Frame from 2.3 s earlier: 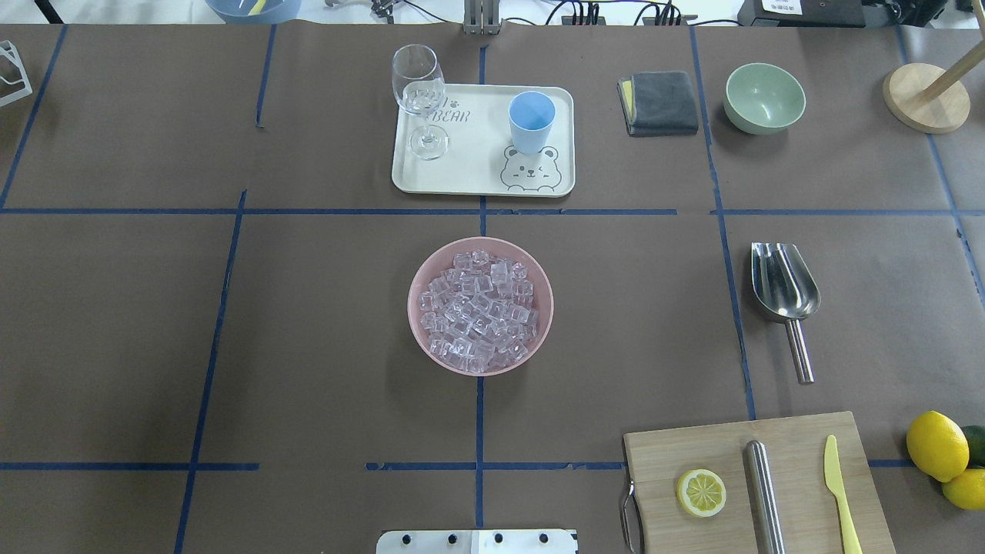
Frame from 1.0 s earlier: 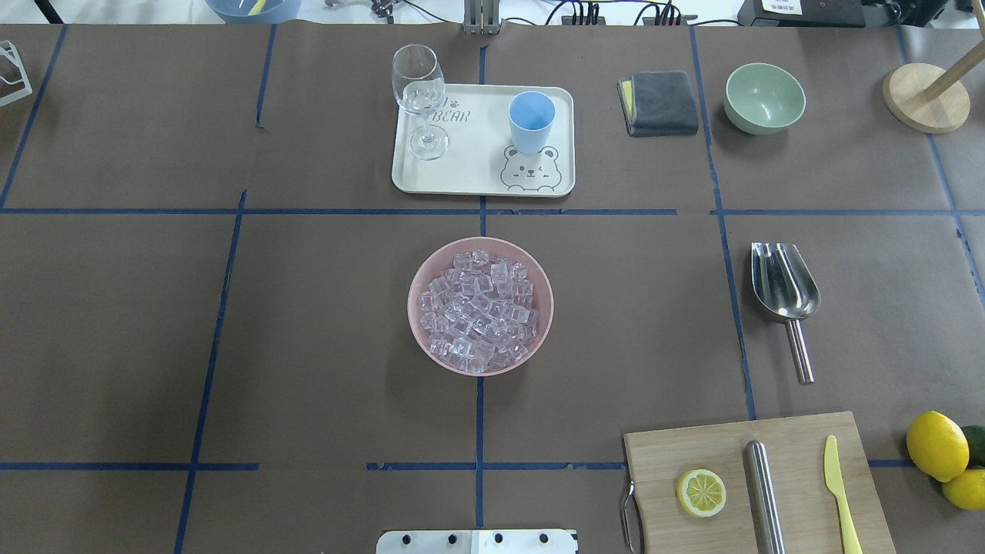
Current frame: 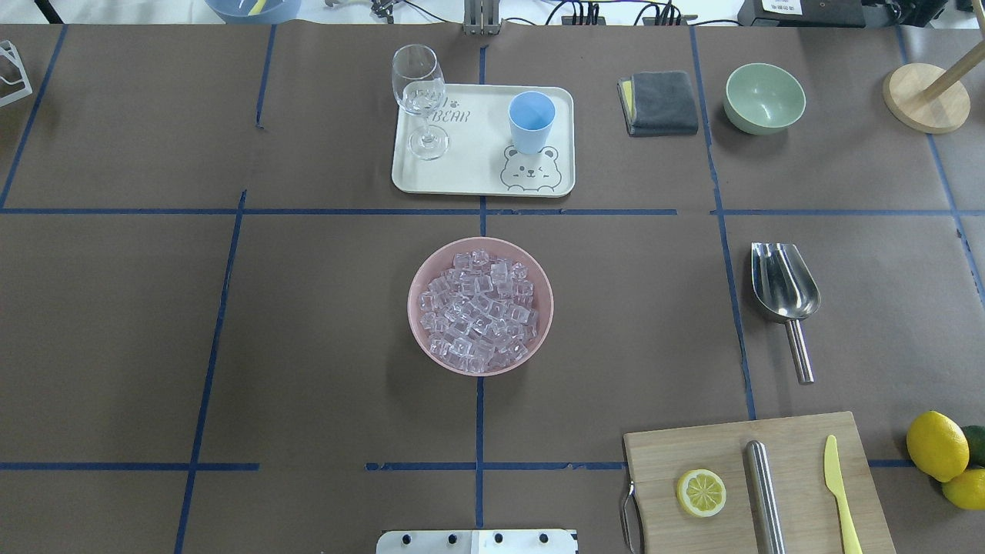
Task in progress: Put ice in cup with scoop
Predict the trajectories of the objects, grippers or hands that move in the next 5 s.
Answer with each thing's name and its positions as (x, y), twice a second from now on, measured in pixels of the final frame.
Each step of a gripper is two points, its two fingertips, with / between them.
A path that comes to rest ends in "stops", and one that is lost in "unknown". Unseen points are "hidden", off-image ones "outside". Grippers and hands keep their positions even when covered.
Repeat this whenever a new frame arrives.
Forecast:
robot's left gripper: outside (47, 92)/(80, 133) (197, 178)/(210, 225) (282, 248)/(286, 298) (355, 289)/(358, 342) (406, 307)/(412, 361) (417, 306)/(425, 360) stops
robot's right gripper: outside (957, 178)/outside (895, 201)/(953, 190) (830, 232)/(887, 222) (801, 253)/(858, 247) (787, 260)/(845, 255) (779, 269)/(838, 267) (777, 319)/(838, 317) (767, 348)/(820, 346) (772, 357)/(817, 355) (785, 366)/(802, 364)

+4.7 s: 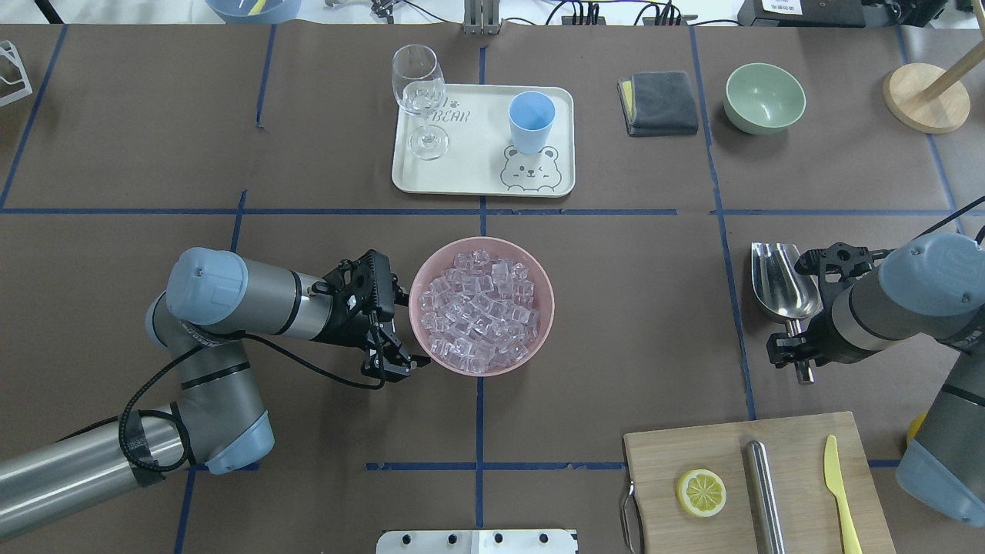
metal ice scoop: (785, 294) (773, 290) (746, 258) (716, 246) (661, 259) (615, 290) (577, 318) (555, 320) (544, 318) (528, 315) (510, 312)
robot's right gripper: (775, 361)/(815, 359) (787, 364)/(801, 362) (779, 333)/(791, 327) (773, 309)/(782, 298) (736, 315)/(743, 301) (704, 336)/(711, 320) (661, 356)/(668, 340) (640, 357)/(647, 341) (636, 355)/(643, 338) (625, 351)/(632, 335) (597, 343)/(603, 327)

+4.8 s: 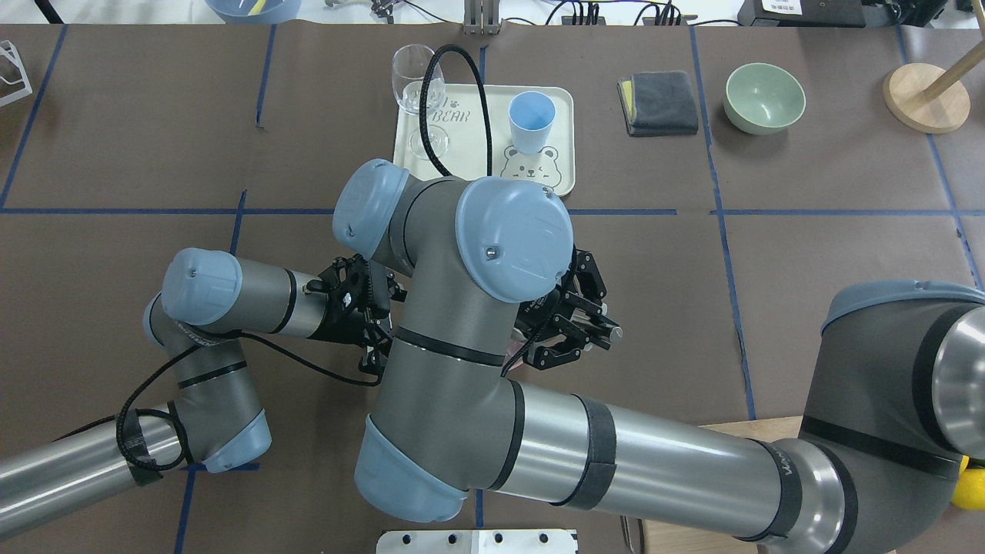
metal ice scoop: (516, 312) (502, 312) (493, 311) hidden hidden (493, 302) (516, 299) (552, 247) (594, 184) (625, 133) (607, 117)
robot's right gripper: (606, 345)/(612, 329) (583, 341)/(589, 326) (572, 345)/(578, 330) (570, 345)/(576, 331) (585, 353)/(591, 339) (585, 356)/(592, 343) (607, 348)/(614, 334) (638, 307)/(647, 293) (687, 238)/(697, 225) (696, 192)/(706, 181) (668, 177)/(678, 166)

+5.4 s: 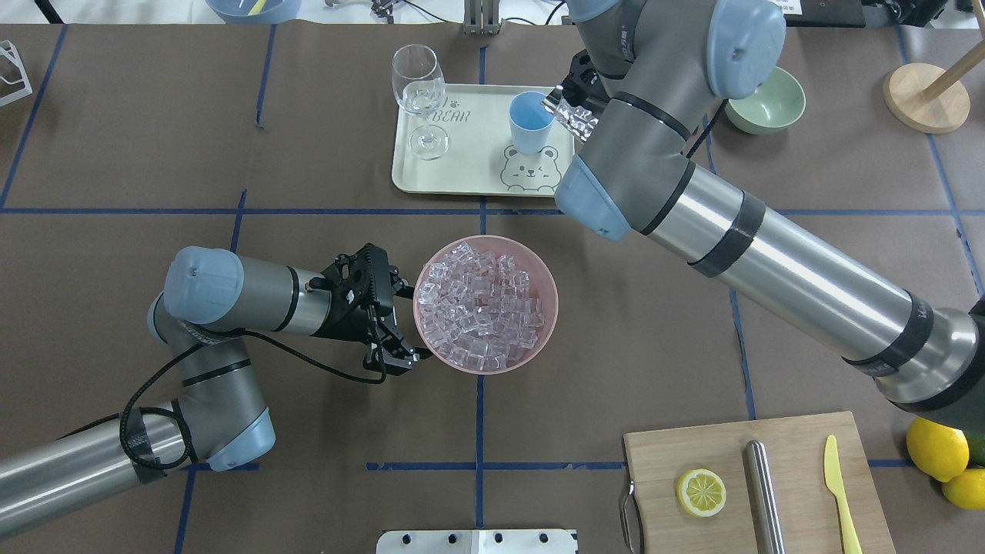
metal ice scoop: (599, 119) (597, 116) (599, 111) (600, 107) (601, 104) (602, 103) (602, 103) hidden hidden (769, 155) (798, 229)
robot's right gripper: (669, 177)/(677, 165) (682, 163)/(690, 150) (689, 154)/(698, 142) (686, 146)/(695, 134) (690, 138)/(700, 125) (692, 137)/(702, 124) (687, 138)/(697, 125) (693, 135)/(705, 124) (744, 174)/(759, 165) (816, 258)/(834, 253) (814, 326)/(832, 324)

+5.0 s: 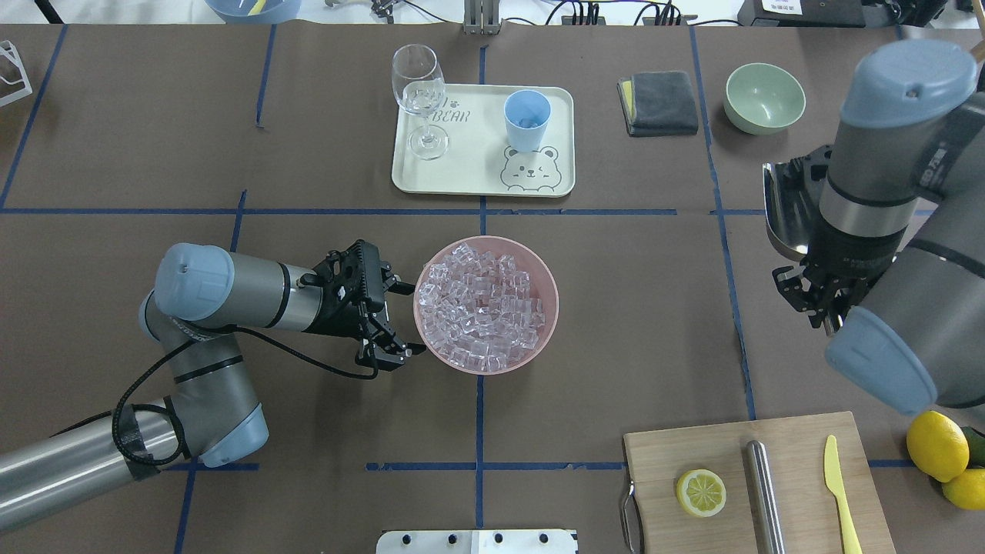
metal ice scoop: (799, 225) (795, 274) (786, 304) stops
robot's left gripper: (413, 293)/(421, 347) (413, 293)/(421, 347) (413, 293)/(421, 347) (414, 291)/(423, 345) (414, 291)/(423, 345) (413, 291)/(422, 345) (412, 289)/(421, 343) (409, 284)/(418, 338) (375, 248)/(388, 299) (273, 189)/(290, 238) (103, 101)/(134, 147)
robot's right gripper: (814, 321)/(832, 319) (805, 363)/(822, 362) (795, 391)/(811, 390) (785, 391)/(802, 389) (761, 357)/(826, 353) (793, 269)/(861, 271) (890, 224)/(961, 220) outside outside outside outside

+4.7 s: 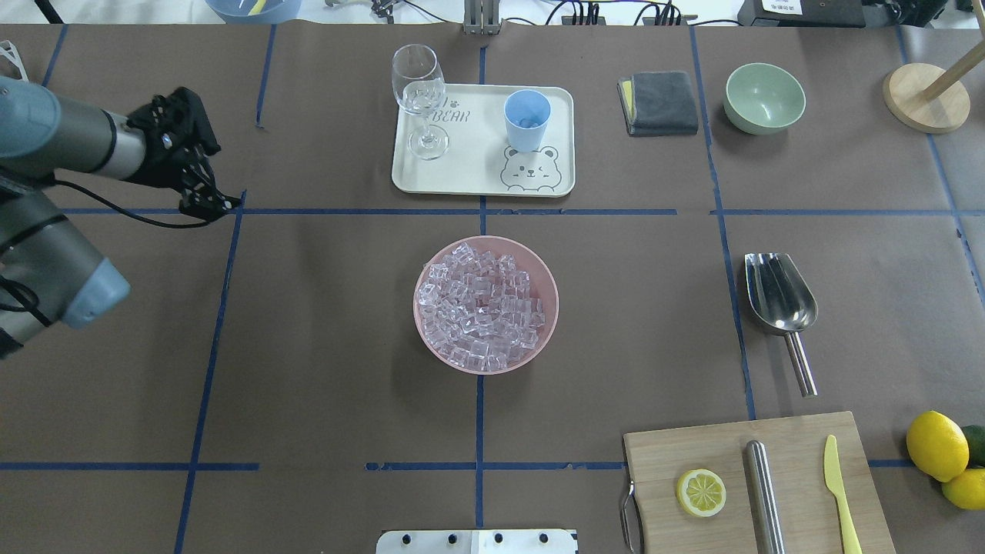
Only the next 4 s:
robot's left gripper: (227, 161)/(245, 210) (20, 72)/(63, 115) outside outside outside outside outside outside outside

